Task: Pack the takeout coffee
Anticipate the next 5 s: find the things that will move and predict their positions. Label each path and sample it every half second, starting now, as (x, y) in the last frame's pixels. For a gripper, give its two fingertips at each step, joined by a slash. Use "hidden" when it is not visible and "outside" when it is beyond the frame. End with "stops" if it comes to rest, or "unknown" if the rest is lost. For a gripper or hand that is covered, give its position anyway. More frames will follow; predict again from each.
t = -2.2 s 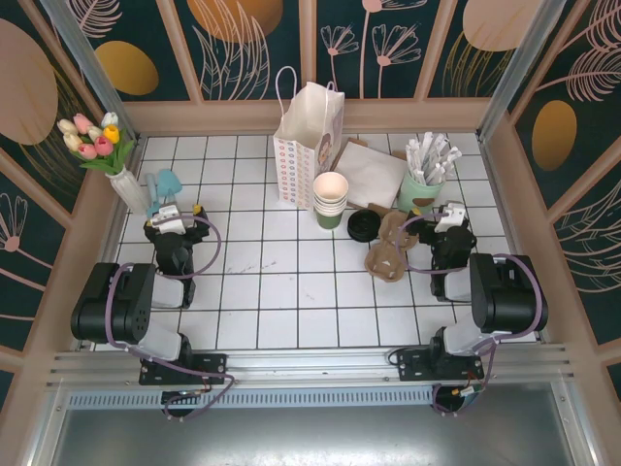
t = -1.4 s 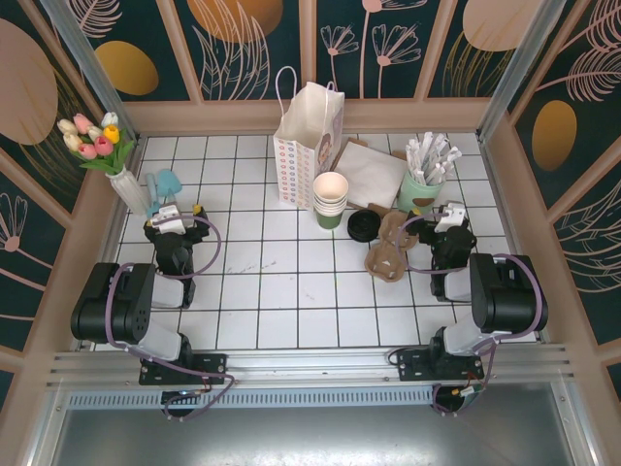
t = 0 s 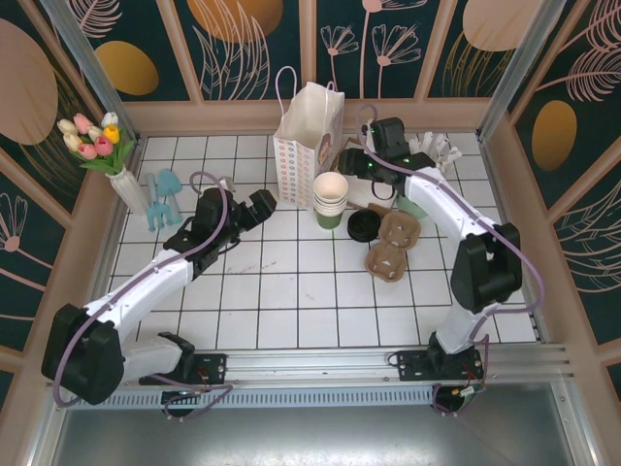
green paper cup: (330, 192) (330, 192) (330, 192) (329, 191) (329, 190) (328, 188) (325, 181) (323, 174) (314, 202) (306, 236) (308, 241)
robot's left gripper: (245, 215)/(270, 199) (258, 220)/(283, 204) (267, 222)/(292, 206) (272, 220)/(296, 204) (274, 222)/(298, 206) (275, 223)/(300, 207) (277, 217)/(301, 201) (275, 216)/(300, 200) (244, 224)/(272, 208) (238, 240)/(267, 224) (242, 249)/(271, 233)
robot's right gripper: (343, 163)/(361, 166) (338, 172)/(352, 173) (337, 173)/(351, 174) (338, 174)/(350, 175) (339, 178)/(350, 179) (343, 179)/(344, 179) (343, 173)/(343, 173) (347, 156)/(347, 156) (329, 199)/(329, 199) (323, 224)/(324, 224) (322, 232)/(325, 232)

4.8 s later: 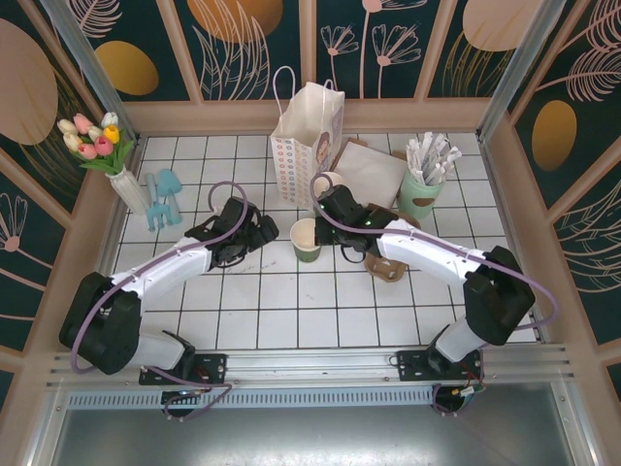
robot's left gripper: (241, 247)/(270, 231) (245, 248)/(273, 232) (254, 243)/(281, 228) (258, 234)/(284, 218) (258, 238)/(285, 223) (259, 239)/(285, 223) (258, 233)/(285, 219) (260, 227)/(287, 215) (258, 229)/(285, 217) stops
robot's right gripper: (323, 229)/(323, 229) (319, 233)/(327, 232) (368, 205)/(386, 215) (374, 220)/(384, 230) (370, 224)/(378, 232) (372, 226)/(376, 229) (378, 218)/(379, 218) (370, 212)/(381, 216) (360, 214)/(376, 229) (358, 220)/(367, 237) (358, 224)/(364, 238)

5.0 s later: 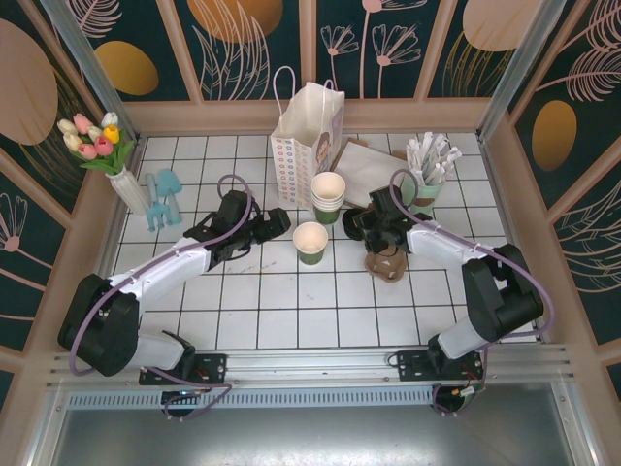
black cup lid: (358, 222) (360, 220) (362, 217) (351, 201) (324, 180) (315, 172) (311, 166) (308, 161) (313, 157) (315, 156) (313, 163)
robot's left gripper: (257, 234)/(284, 221) (256, 235)/(284, 223) (256, 235)/(284, 223) (267, 205)/(294, 199) (278, 164)/(299, 167) (283, 167)/(298, 172) (290, 168)/(293, 169) (293, 156)/(296, 157) (301, 149)/(304, 150) (304, 150)/(306, 152) (297, 156)/(310, 165)
robot's right gripper: (358, 224)/(364, 238) (362, 236)/(364, 241) (372, 232)/(373, 234) (364, 201)/(365, 201) (337, 171)/(339, 171) (322, 172)/(323, 171) (317, 172)/(323, 170) (340, 164)/(368, 160) (323, 166)/(337, 160) (320, 160)/(327, 156) (324, 152)/(329, 149)

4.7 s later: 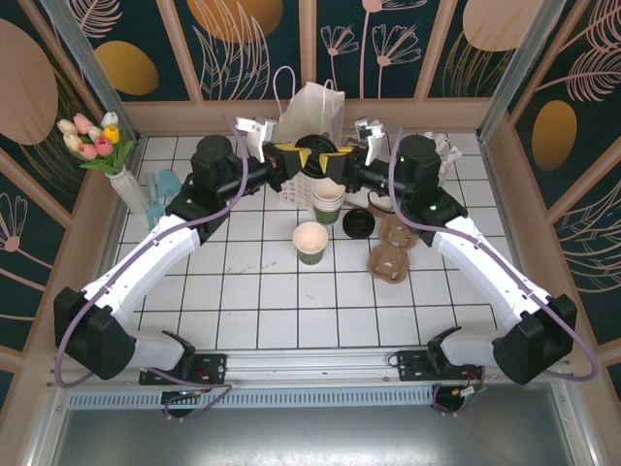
black cup lid: (315, 156) (311, 168) (307, 179) (302, 189) (295, 195) (293, 201) (292, 202) (291, 203) (290, 202) (289, 198) (284, 188)
robot's left gripper: (303, 151)/(306, 152) (283, 167)/(303, 186) (237, 150)/(267, 150) (236, 157)/(269, 155) (261, 179)/(279, 182) (271, 191)/(281, 194) (272, 196)/(280, 198) (274, 200)/(279, 201) (275, 198)/(276, 199) (275, 193)/(275, 193) (268, 182)/(269, 182)
robot's right gripper: (321, 157)/(324, 155) (323, 147)/(328, 142) (312, 173)/(315, 168) (305, 186)/(304, 183) (293, 199)/(292, 197) (293, 201)/(292, 199) (291, 202)/(290, 201) (289, 205)/(288, 204) (288, 204)/(286, 203) (291, 207)/(278, 184) (301, 214)/(309, 168)

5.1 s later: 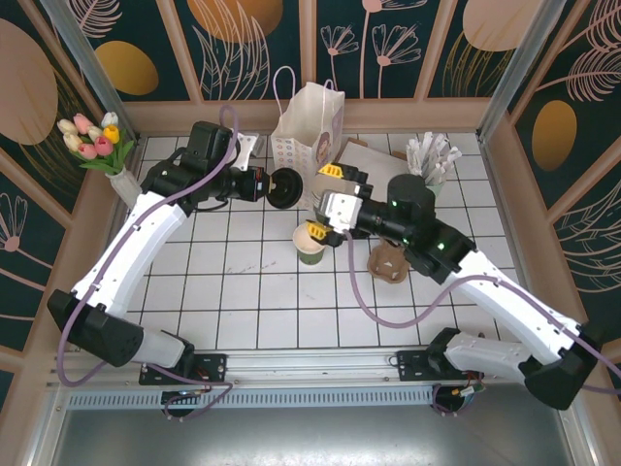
black cup lid: (283, 188) (279, 200) (293, 220) (299, 226) (302, 229) (306, 232) (308, 230) stops
robot's left gripper: (268, 184)/(269, 184) (264, 199)/(265, 199) (281, 220)/(281, 220) (286, 233)/(286, 233) (289, 233)/(289, 233) (292, 231)/(292, 231) (295, 233)/(295, 233) (295, 228)/(295, 228) (296, 231)/(296, 231) stops
robot's right gripper: (308, 220)/(320, 174) (331, 168)/(363, 164) (334, 201)/(358, 216) (336, 212)/(355, 227) (326, 224)/(342, 236) (321, 227)/(336, 239) (317, 229)/(332, 241) stops

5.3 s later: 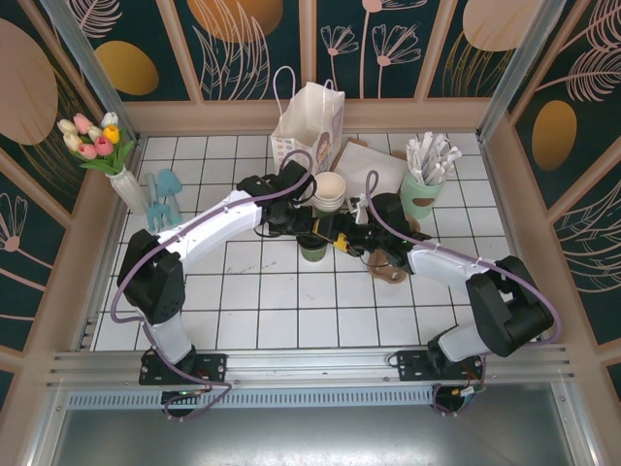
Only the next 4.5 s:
robot's right gripper: (314, 229)/(329, 240) (324, 229)/(336, 239) (329, 233)/(336, 239) (330, 237)/(334, 241) (331, 232)/(339, 239) (330, 232)/(338, 239) (329, 235)/(339, 242) (317, 240)/(338, 241) (316, 248)/(341, 245) (316, 248)/(340, 245)

